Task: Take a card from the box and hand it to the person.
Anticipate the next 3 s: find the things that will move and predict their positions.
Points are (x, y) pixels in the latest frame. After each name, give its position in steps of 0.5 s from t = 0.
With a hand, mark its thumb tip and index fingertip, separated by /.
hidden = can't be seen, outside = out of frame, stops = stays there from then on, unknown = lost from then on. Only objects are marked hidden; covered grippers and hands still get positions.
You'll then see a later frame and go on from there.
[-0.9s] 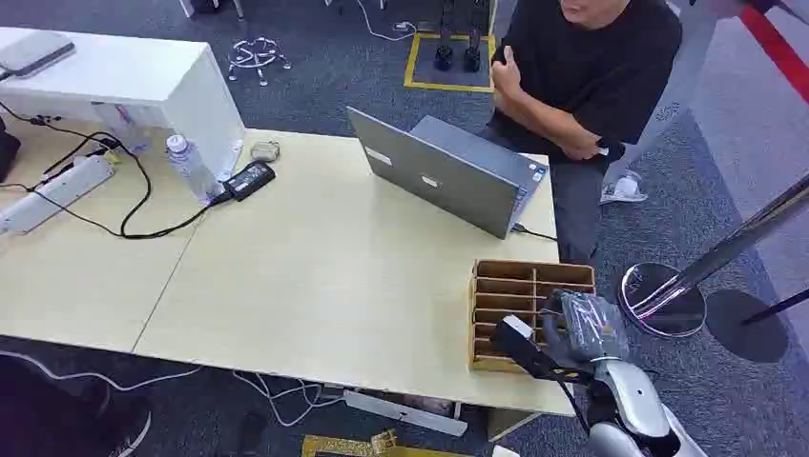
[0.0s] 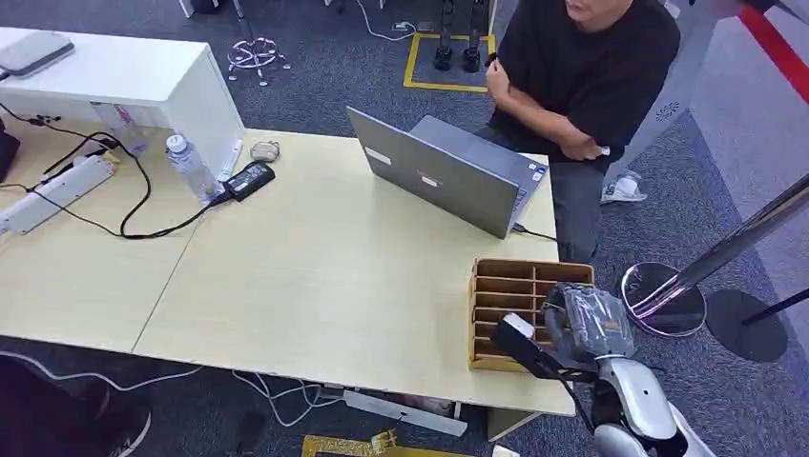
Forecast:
small tan card: hidden hidden hidden (566, 223) (576, 223) (587, 223) (582, 179)
five-fingered robot hand: (550, 312)/(552, 304) (560, 283)/(563, 274) (570, 253)/(574, 244) (579, 230)/(584, 220) (587, 230)/(591, 220) (595, 230)/(598, 220) (598, 207)/(624, 181)
human hand (person's right) on the left: outside outside outside outside outside (587, 154)/(582, 163) (513, 136)/(503, 141)
human hand (person's left) on the right: (497, 59)/(489, 68) (499, 57)/(490, 65) (500, 55)/(491, 62) (510, 67)/(501, 74) (548, 136)/(547, 146) (586, 205)/(593, 218) (585, 183)/(578, 187)

